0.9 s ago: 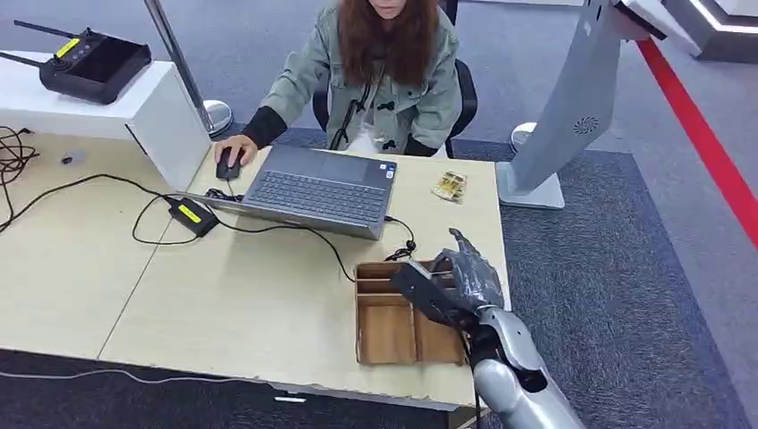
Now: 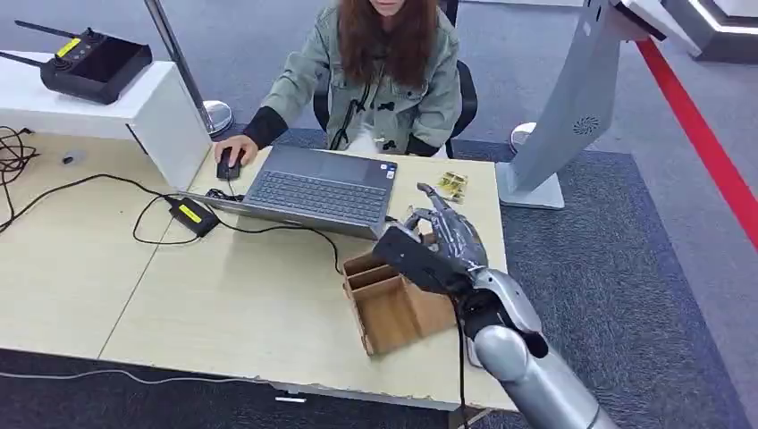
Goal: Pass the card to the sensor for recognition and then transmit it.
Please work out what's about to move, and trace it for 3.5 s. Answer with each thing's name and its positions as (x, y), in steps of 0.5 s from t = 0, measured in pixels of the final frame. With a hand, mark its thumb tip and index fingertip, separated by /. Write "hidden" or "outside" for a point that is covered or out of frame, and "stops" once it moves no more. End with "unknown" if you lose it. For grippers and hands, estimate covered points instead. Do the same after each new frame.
small yellow and white card: hidden (496, 165) (471, 133) (449, 109) (441, 123) (447, 163) (451, 184) (451, 184)
five-fingered robot hand: (405, 226)/(419, 186) (491, 182)/(529, 114) (467, 146)/(493, 94) (444, 118)/(461, 82) (425, 128)/(450, 98) (466, 164)/(502, 99) (693, 235)/(688, 137) (619, 271)/(686, 188)
human hand on the right: outside (426, 114)/(431, 129) (442, 106)/(434, 117) (452, 102)/(433, 109) (444, 118)/(431, 122) (456, 140)/(461, 152) (453, 170)/(463, 176) (444, 171)/(463, 179)

